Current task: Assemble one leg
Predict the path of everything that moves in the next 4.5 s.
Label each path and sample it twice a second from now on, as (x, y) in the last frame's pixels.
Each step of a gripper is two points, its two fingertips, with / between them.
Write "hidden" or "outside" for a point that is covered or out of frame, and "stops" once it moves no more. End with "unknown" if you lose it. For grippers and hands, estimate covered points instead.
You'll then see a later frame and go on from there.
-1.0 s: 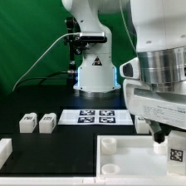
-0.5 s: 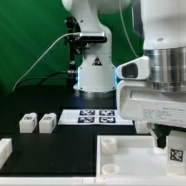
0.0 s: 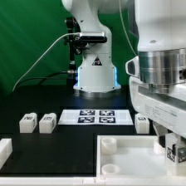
white square tabletop with sockets: (138, 158) (138, 158) (138, 158) (138, 158) (138, 158) (139, 156) (138, 153) (138, 156) (138, 158) (138, 158)
gripper: (167, 148)/(178, 155) (172, 146)/(171, 154) (172, 144)/outside (160, 150)/outside (170, 154)/outside (166, 151)/(179, 158) (171, 147)/(170, 157) (171, 143)/(167, 160) (178, 129)/(176, 147) (178, 118)/(183, 134)

